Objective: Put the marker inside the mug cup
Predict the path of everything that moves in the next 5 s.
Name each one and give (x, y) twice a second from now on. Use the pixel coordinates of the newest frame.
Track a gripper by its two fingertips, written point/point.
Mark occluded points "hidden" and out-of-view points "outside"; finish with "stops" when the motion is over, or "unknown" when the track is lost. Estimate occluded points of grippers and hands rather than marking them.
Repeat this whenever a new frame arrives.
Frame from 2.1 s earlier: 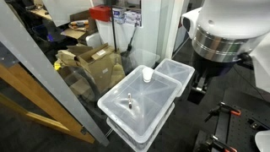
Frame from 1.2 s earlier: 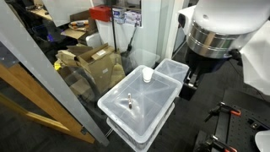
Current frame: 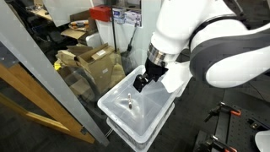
gripper: (153, 80)/(139, 90) (146, 83)/(132, 90) (143, 87)/(131, 93) (140, 92)/(128, 98) (138, 95)/(126, 100) (138, 95)/(125, 99) (135, 98)/(123, 102) (135, 100)/(123, 103) (134, 100)/(123, 103) (134, 100)/(123, 102) (129, 101)/(125, 102)

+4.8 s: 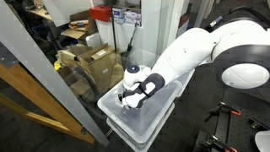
gripper: (131, 100)/(124, 102) (128, 101)/(125, 102) (127, 102)/(125, 102) (125, 101)/(123, 102) (126, 97)/(124, 98) (128, 96)/(125, 96) (134, 90)/(132, 91) (140, 85)/(138, 85) (146, 82)/(143, 83) (150, 79)/(148, 79) (156, 77)/(153, 77)

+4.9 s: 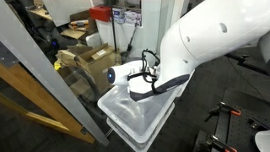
marker pen: (154, 73) hidden hidden hidden hidden hidden (160, 59) (160, 57) (157, 59) (155, 61) (154, 63)
gripper: (155, 77)/(152, 77) (160, 75)/(158, 74) (159, 74)/(156, 73) (158, 75)/(156, 74) (158, 74)/(156, 73) (158, 68)/(156, 67) (160, 61)/(158, 59) (160, 58)/(158, 57) (157, 60)/(155, 59) (156, 62)/(154, 62) (154, 65)/(152, 64)

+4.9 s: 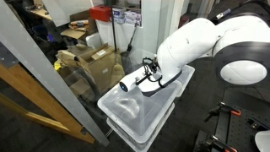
gripper: (155, 64)/(153, 63) (153, 66)/(151, 65) (151, 67)/(149, 66) (150, 68)/(147, 66) (152, 69)/(143, 66) (154, 69)/(144, 65) (157, 67)/(146, 64) (154, 69)/(143, 67) (146, 74)/(134, 73) (139, 81)/(126, 82) (137, 86)/(124, 90)

